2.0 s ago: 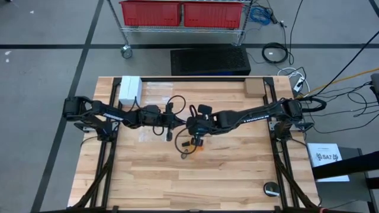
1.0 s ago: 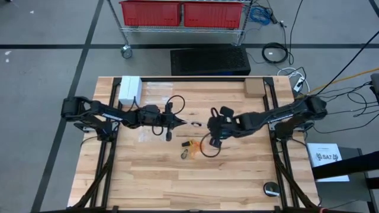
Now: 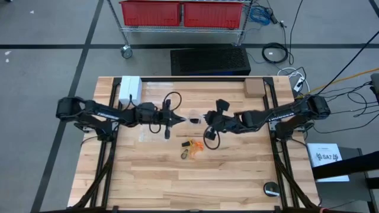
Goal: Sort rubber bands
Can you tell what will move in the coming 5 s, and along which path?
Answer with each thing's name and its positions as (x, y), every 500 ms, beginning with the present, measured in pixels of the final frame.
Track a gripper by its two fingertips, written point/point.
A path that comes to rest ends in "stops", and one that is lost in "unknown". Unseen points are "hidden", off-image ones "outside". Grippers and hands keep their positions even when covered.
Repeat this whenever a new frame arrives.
clear zip bag holding black rubber bands: (195, 118) (195, 116) (191, 111) (188, 109) (186, 106) (186, 105) (186, 106) (186, 106) (186, 107) (188, 111) (189, 113)
looped black rubber band: (184, 154) (184, 154) (184, 154) hidden hidden hidden hidden hidden hidden (184, 111) (185, 110)
robot's left gripper: (186, 120)/(186, 120) (184, 114)/(184, 114) (179, 109)/(179, 109) (177, 105)/(177, 105) (175, 103)/(175, 103) (175, 103)/(175, 103) (175, 103)/(175, 103) (175, 103)/(175, 103) (176, 104)/(176, 104) (178, 109)/(178, 109) (179, 111)/(179, 111)
robot's right gripper: (203, 116)/(203, 116) (206, 122)/(208, 119) (198, 154)/(197, 148) (190, 158)/(187, 152) (186, 160)/(180, 153) (185, 158)/(181, 154) (173, 151)/(173, 151) (169, 133)/(169, 133) (173, 122)/(173, 122) (183, 110)/(183, 110) (186, 107)/(186, 107)

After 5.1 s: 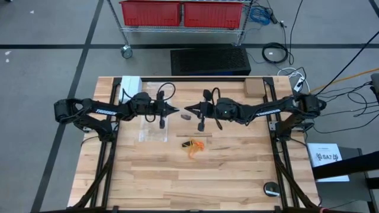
robot's right gripper: (185, 108)/(185, 108) (184, 109)/(184, 109) (189, 109)/(189, 109) (185, 110)/(188, 103) (200, 110)/(201, 104) (191, 139)/(191, 135) (188, 142)/(188, 138) (188, 145)/(188, 140) (185, 142)/(185, 142) (190, 135)/(190, 135) (205, 127)/(205, 127)

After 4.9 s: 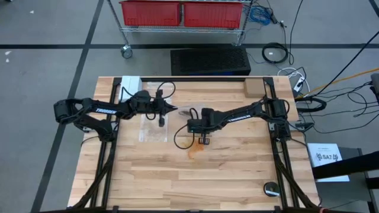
looped black rubber band: (184, 112) (184, 112) (184, 112) (184, 113) (184, 114) hidden hidden hidden hidden (186, 117) (187, 120)
robot's right gripper: (203, 127)/(203, 127) (204, 135)/(205, 132) (206, 134)/(207, 126) (205, 137)/(206, 130) (205, 134)/(205, 134) (192, 119)/(192, 119) (189, 110)/(189, 110) (190, 112)/(190, 111) (189, 113)/(191, 107) (201, 113)/(202, 111) (210, 114)/(211, 114)

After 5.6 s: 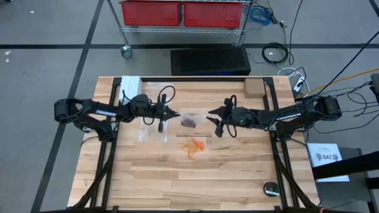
clear zip bag holding black rubber bands: (192, 118) (192, 116) (195, 115) (200, 115) (212, 114) (226, 109) (212, 112) (204, 114) (203, 111) stops
looped black rubber band: (188, 122) (190, 118) (193, 117) (199, 117) (210, 115) hidden hidden hidden hidden hidden hidden
bundle of black rubber bands: (189, 123) (191, 119) (195, 117) (201, 117) (212, 116) hidden hidden hidden hidden hidden hidden
robot's left gripper: (180, 116)/(180, 116) (181, 115)/(181, 115) (181, 112)/(181, 112) (180, 108)/(181, 113) (179, 104)/(181, 112) (177, 102)/(180, 110) (177, 102)/(180, 110) (176, 102)/(179, 110) (176, 103)/(179, 111) (175, 103)/(178, 111) (175, 110)/(178, 114)
robot's right gripper: (206, 117)/(208, 112) (204, 116)/(204, 115) (200, 117)/(200, 117) (202, 112)/(202, 112) (215, 108)/(215, 108) (228, 100)/(228, 100) (206, 113)/(206, 112) (196, 115)/(199, 108) (210, 104)/(210, 103) (210, 123)/(210, 123) (206, 111)/(206, 111)

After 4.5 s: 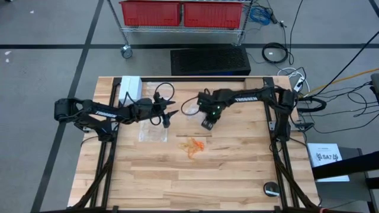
clear zip bag holding black rubber bands: (201, 111) (201, 112) (202, 112) (202, 112) (201, 114) (201, 115) (194, 120) stops
looped black rubber band: hidden hidden hidden hidden (207, 115) (205, 119) (198, 125) stops
bundle of black rubber bands: hidden hidden hidden hidden (207, 115) (205, 119) (198, 125) stops
robot's left gripper: (175, 103)/(178, 111) (175, 110)/(178, 114) (184, 114)/(184, 121) (192, 112)/(192, 118) (189, 103)/(190, 110) (177, 102)/(179, 105) (179, 111)/(180, 112) (179, 112)/(180, 113) (179, 113)/(179, 114) (174, 115)/(175, 117) (177, 117)/(180, 118)
robot's right gripper: (210, 123)/(210, 123) (206, 111)/(206, 111) (209, 111)/(209, 111) (210, 112)/(210, 112) (213, 106)/(213, 106) (217, 119)/(217, 119) (203, 118)/(203, 118) (208, 123)/(208, 123) (207, 128)/(207, 128) stops

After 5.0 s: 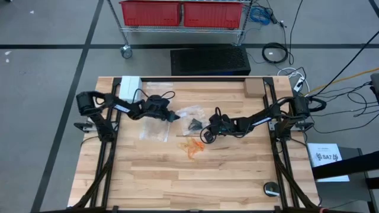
clear zip bag holding black rubber bands: (192, 120) (194, 118) (196, 113) (197, 113) (197, 118) (196, 118) (196, 118) (195, 120) (197, 122) stops
robot's left gripper: (177, 117)/(180, 118) (181, 114)/(183, 115) (185, 107)/(185, 107) (187, 107)/(187, 107) (189, 115)/(189, 115) (190, 116)/(190, 116) (190, 116)/(190, 116) (189, 113)/(189, 113) (190, 117)/(190, 119) (192, 114)/(192, 116) (192, 114)/(192, 115)
robot's right gripper: (207, 128)/(207, 128) (206, 128)/(206, 128) (206, 130)/(206, 130) (197, 122)/(198, 121) (194, 115)/(195, 110) (194, 112)/(195, 107) (192, 115)/(193, 112) (195, 114)/(195, 114) stops

